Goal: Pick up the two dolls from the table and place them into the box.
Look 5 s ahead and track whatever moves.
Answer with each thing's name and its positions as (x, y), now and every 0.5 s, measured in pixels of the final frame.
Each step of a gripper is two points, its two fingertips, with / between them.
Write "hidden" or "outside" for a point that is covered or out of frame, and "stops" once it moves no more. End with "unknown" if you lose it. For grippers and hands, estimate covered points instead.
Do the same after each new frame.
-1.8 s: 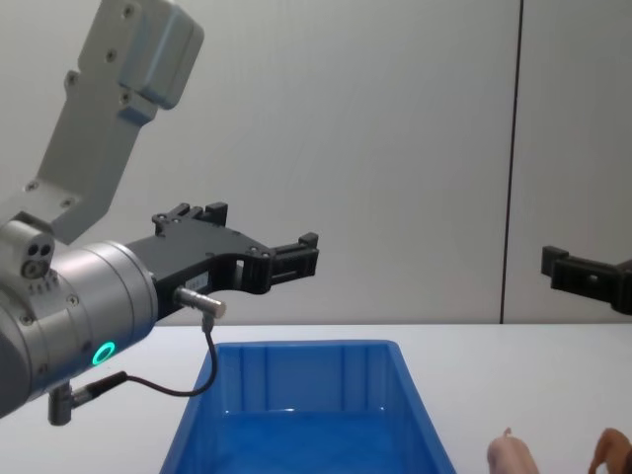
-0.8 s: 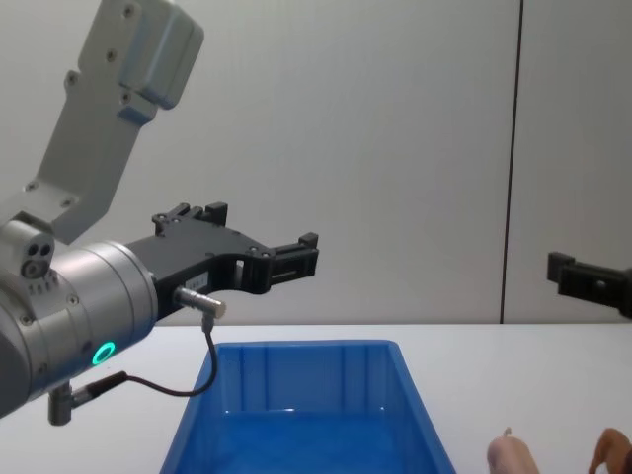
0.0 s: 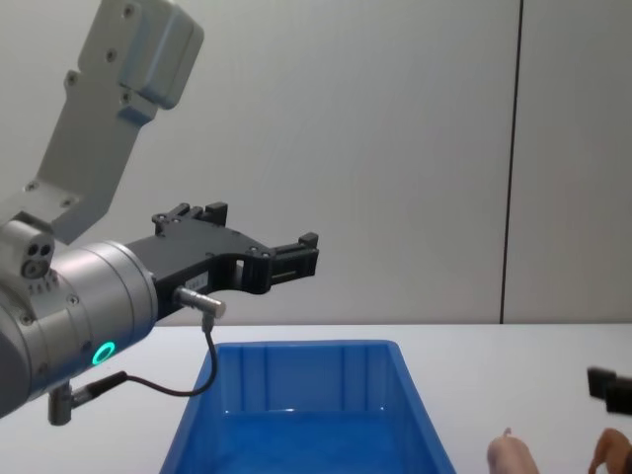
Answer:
brown toy lion: (625, 463) (625, 463) (625, 463) (614, 426) (590, 374) (503, 278) (395, 293) (352, 446) stops
right gripper: (595, 382)/(630, 361) (606, 452)/(630, 428) (600, 472)/(630, 456) (594, 434)/(628, 421) (572, 379)/(609, 370) (484, 282)/(522, 273) (375, 258)/(419, 250) (327, 272)/(394, 257) (364, 280)/(438, 261) (424, 315)/(501, 294) (456, 373)/(535, 353)

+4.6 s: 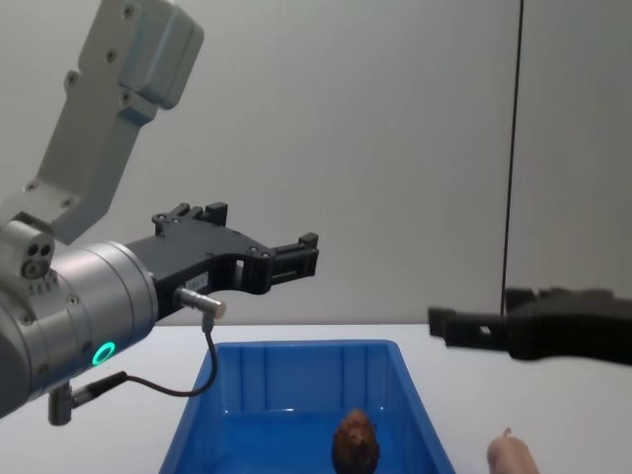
pink toy pig: (515, 465) (515, 463) (515, 462) (530, 458) (519, 448) (520, 364) (406, 387) (292, 410) (245, 429) (245, 435) (245, 435)
left gripper: (218, 211)/(310, 242) (218, 211)/(310, 242) (218, 211)/(310, 242) (218, 211)/(310, 242) (218, 211)/(310, 242) (218, 211)/(310, 242) (218, 211)/(310, 242) (218, 211)/(310, 242) (218, 211)/(310, 242) (215, 213)/(307, 243) (163, 242)/(258, 276)
right gripper: (436, 322)/(513, 300) (461, 385)/(540, 366) (486, 449)/(567, 431) (512, 472)/(558, 470) (509, 468)/(552, 457) (505, 372)/(546, 363) (436, 341)/(484, 333) (368, 310)/(422, 303) (372, 301)/(435, 294) (434, 314)/(504, 304) (475, 326)/(546, 311)

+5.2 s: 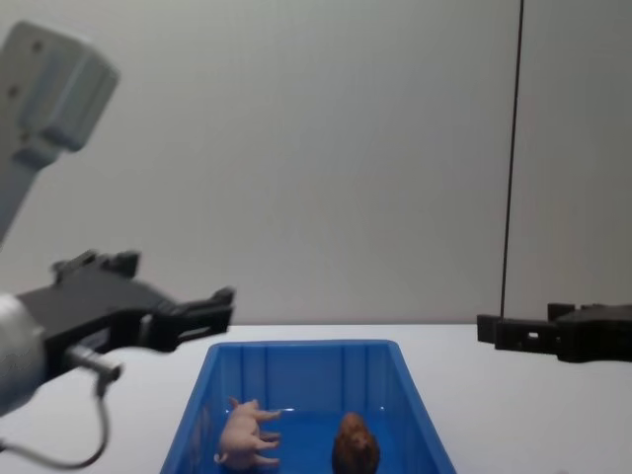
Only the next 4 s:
small blue toy: hidden hidden hidden hidden hidden (85, 443) (143, 351) (218, 400) (294, 449)
left gripper: (129, 262)/(226, 297) (80, 338)/(180, 371) (31, 414)/(133, 445) (18, 465)/(120, 472) outside (48, 441)/(121, 450) (112, 328)/(178, 344) (193, 277)/(266, 303) (273, 225)/(353, 261)

